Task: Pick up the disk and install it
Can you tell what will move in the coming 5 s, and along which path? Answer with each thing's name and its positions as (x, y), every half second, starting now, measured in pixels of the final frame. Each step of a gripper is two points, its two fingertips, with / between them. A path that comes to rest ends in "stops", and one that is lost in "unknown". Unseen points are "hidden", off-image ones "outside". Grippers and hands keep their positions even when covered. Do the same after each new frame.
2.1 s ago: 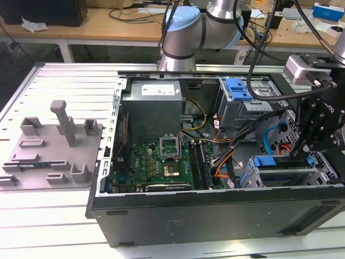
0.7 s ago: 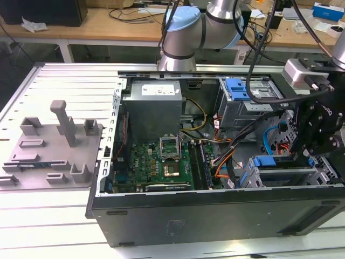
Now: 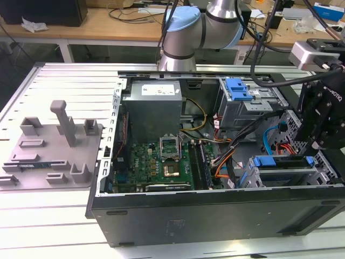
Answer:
gripper: (299, 140)/(307, 153) (299, 140)/(307, 153) (299, 140)/(307, 153) (299, 137)/(307, 150) (300, 125)/(309, 137) (293, 119)/(302, 129) (290, 119)/(299, 127) (279, 116)/(287, 124) (278, 115)/(286, 122) (282, 116)/(289, 123) (280, 118)/(288, 123)

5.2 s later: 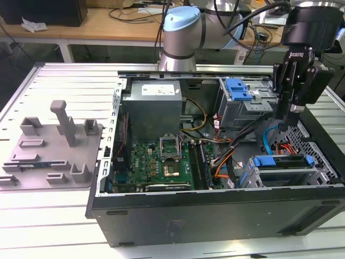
gripper: (279, 119)/(288, 124) (278, 121)/(287, 126) (280, 123)/(285, 126) (280, 122)/(285, 125) (280, 124)/(284, 126) (280, 124)/(282, 126) (280, 125)/(282, 126) (281, 127)/(282, 128) (281, 130)/(282, 131) (281, 132)/(282, 133) (283, 132)/(284, 134)

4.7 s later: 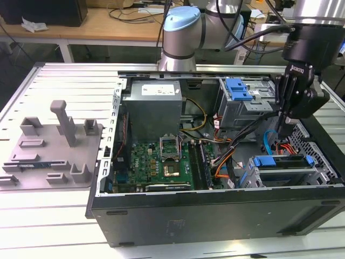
gripper: (282, 132)/(283, 134) (282, 132)/(283, 133) (279, 128)/(281, 130) (281, 127)/(282, 129) (283, 129)/(284, 131) (286, 135)/(288, 137) (284, 133)/(285, 135) (284, 134)/(285, 136) (285, 135)/(286, 137) (286, 137)/(287, 140) (287, 139)/(288, 141)

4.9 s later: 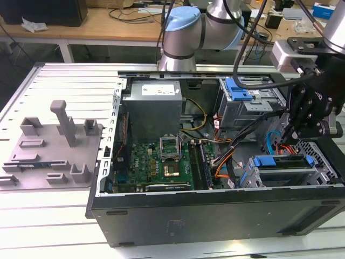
gripper: (287, 138)/(288, 141) (286, 140)/(287, 143) (287, 144)/(289, 147) (289, 145)/(290, 147) (289, 146)/(290, 149) (289, 147)/(290, 150) stops

